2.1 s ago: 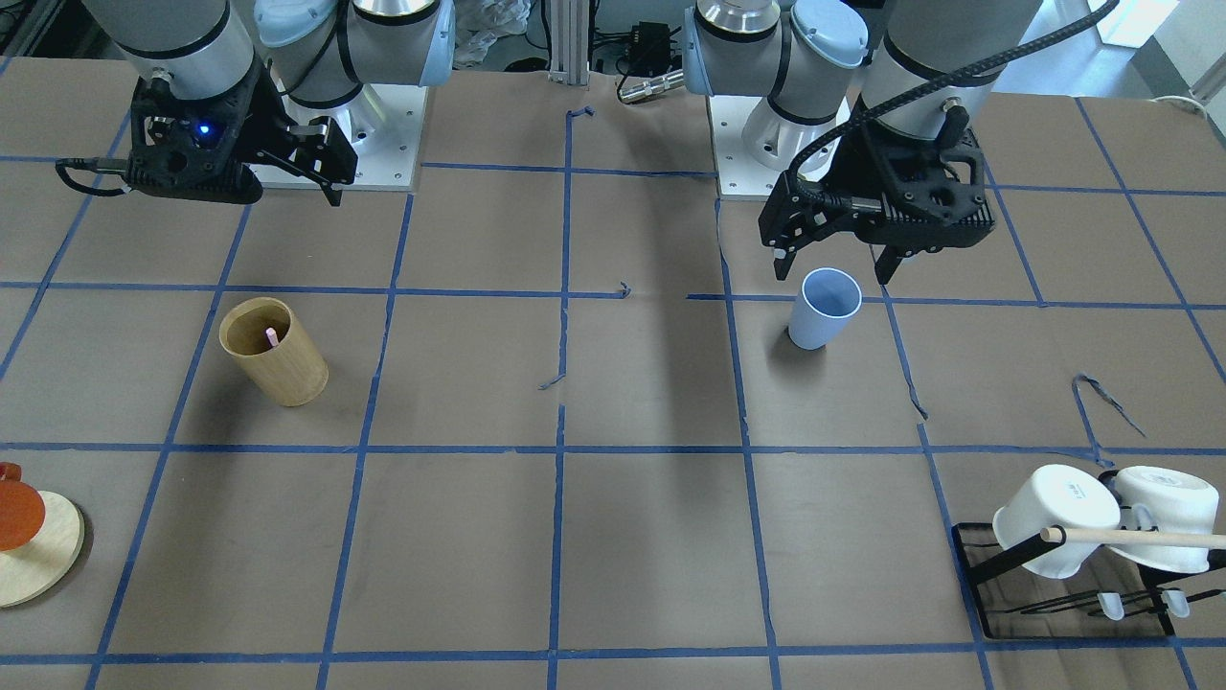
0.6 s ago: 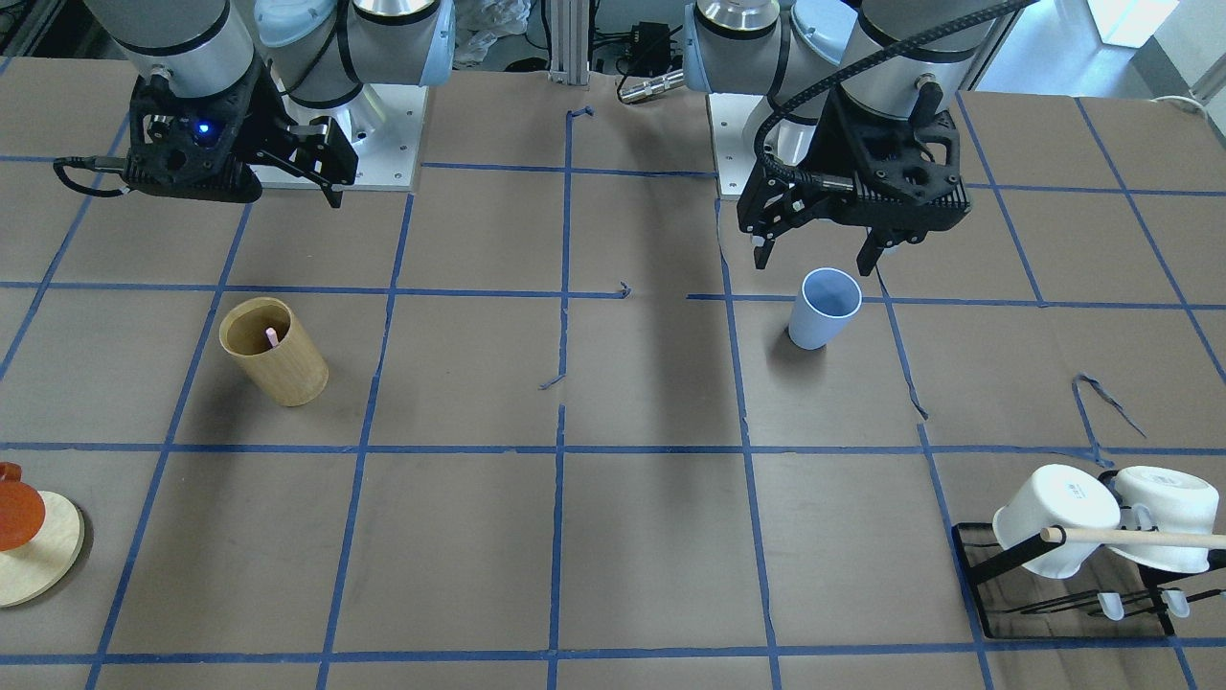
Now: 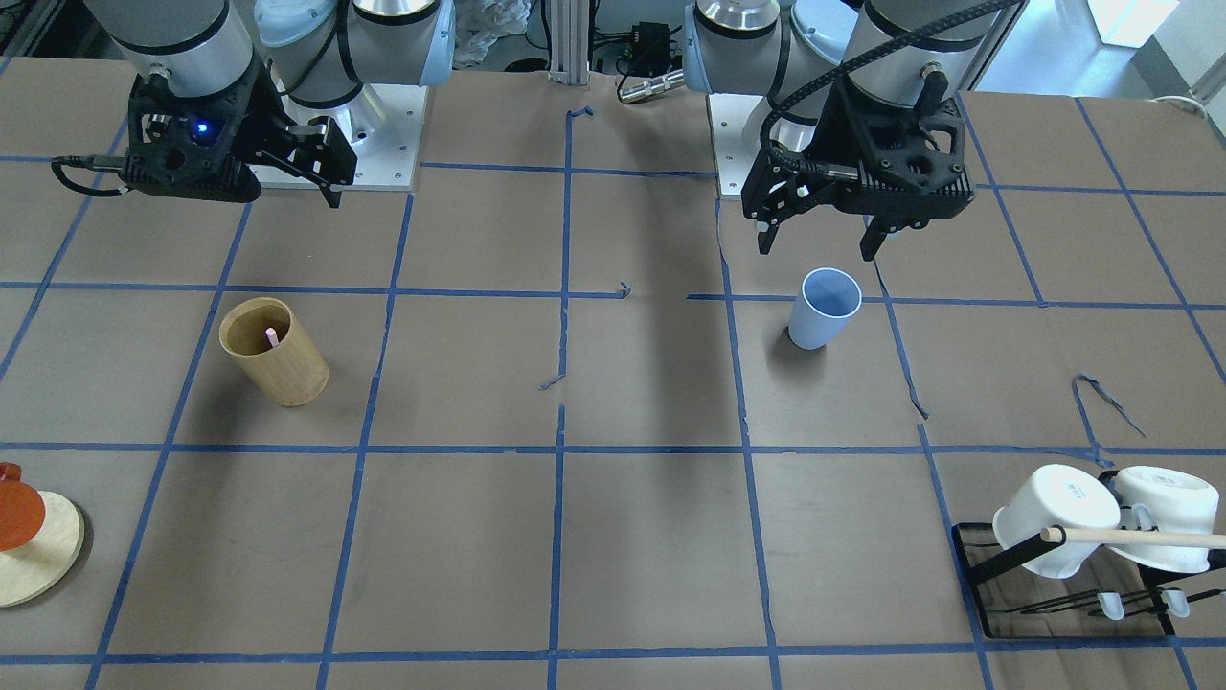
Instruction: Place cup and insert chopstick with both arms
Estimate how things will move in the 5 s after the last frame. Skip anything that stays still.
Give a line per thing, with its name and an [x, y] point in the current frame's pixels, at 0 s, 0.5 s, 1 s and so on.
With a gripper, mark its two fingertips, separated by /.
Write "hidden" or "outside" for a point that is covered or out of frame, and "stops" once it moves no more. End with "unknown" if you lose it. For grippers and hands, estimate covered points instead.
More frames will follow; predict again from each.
light blue cup: [824, 309] [824, 309] [824, 309] [824, 309] [824, 309] [824, 309] [822, 310] [820, 310] [745, 310] [657, 310] [569, 310]
pink chopstick: [280, 355] [280, 355] [280, 355] [280, 355] [280, 355] [280, 355] [280, 355] [280, 355] [269, 354] [256, 353] [243, 353]
robot's left gripper: [859, 255]/[767, 249] [862, 258]/[770, 253] [904, 280]/[824, 268] [901, 296]/[835, 282] [896, 299]/[839, 290] [877, 306]/[824, 299] [857, 307]/[842, 305] [844, 303]/[840, 303] [735, 273]/[731, 273] [627, 274]/[623, 274] [593, 292]/[590, 293]
robot's right gripper: [334, 202]/[240, 194] [334, 202]/[240, 194] [329, 213]/[234, 205] [312, 253]/[220, 243] [303, 327]/[214, 319] [311, 344]/[225, 337] [297, 350]/[241, 346] [291, 358]/[269, 356] [267, 360]/[262, 360] [230, 353]/[225, 352] [201, 335]/[195, 335]

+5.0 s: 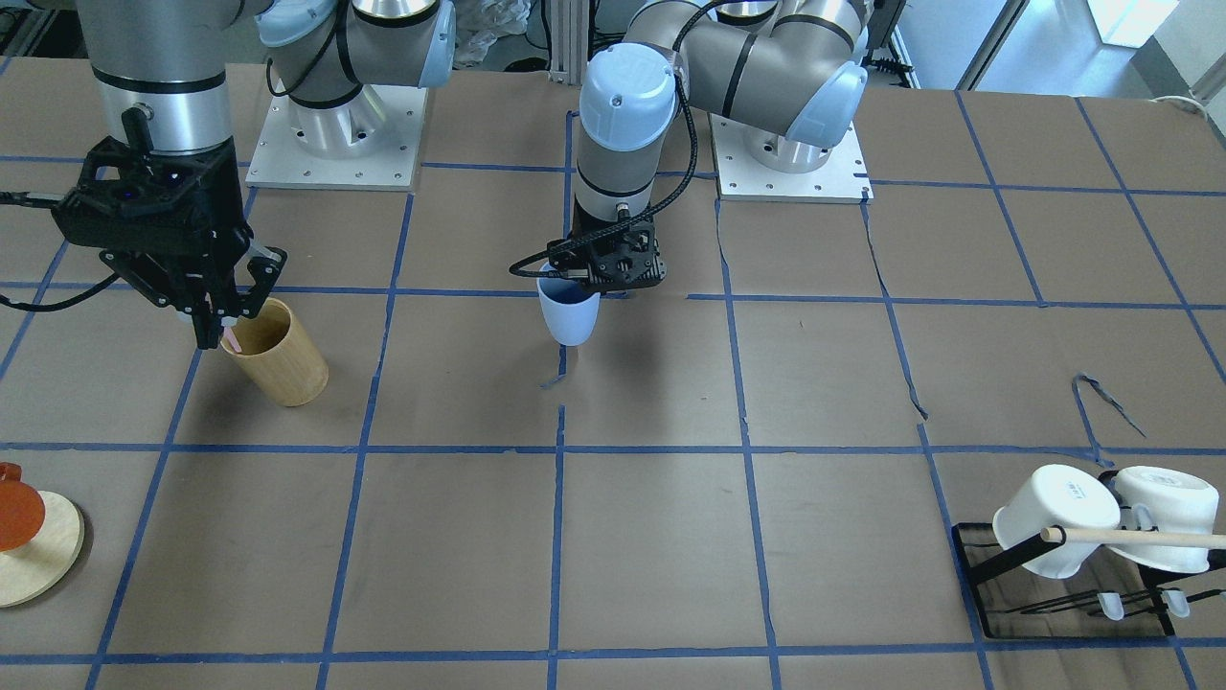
pink chopstick: [243, 353] [220, 307] [252, 295] [302, 288] [405, 280] [500, 283] [546, 284] [559, 281] [573, 278] [577, 296] [581, 315]
robot's left gripper: [593, 292]/[590, 293] [596, 297]/[583, 298] [626, 293]/[571, 292] [793, 291]/[706, 279] [866, 265]/[770, 256] [860, 254]/[767, 250] stops
robot's right gripper: [201, 335]/[195, 335] [180, 303]/[173, 302] [203, 299]/[197, 298] [266, 292]/[260, 292] [394, 274]/[389, 273] [536, 278]/[531, 278] [577, 268]/[572, 268] [589, 268]/[584, 267] [587, 272]/[582, 271] [595, 274]/[571, 270] [620, 267]/[536, 255]

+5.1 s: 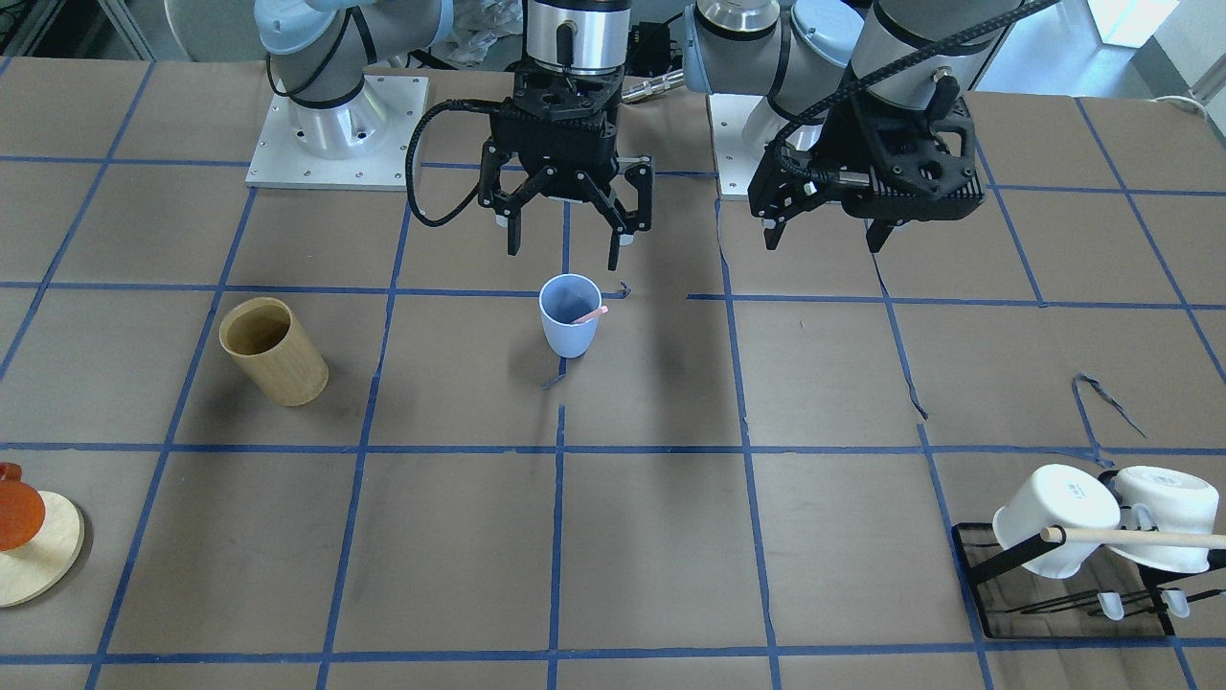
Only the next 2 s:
robot's right gripper: [606, 269]/[516, 254] [493, 284]/[400, 263] [385, 278]/[291, 264] [337, 232]/[242, 230] [308, 216]/[209, 213]

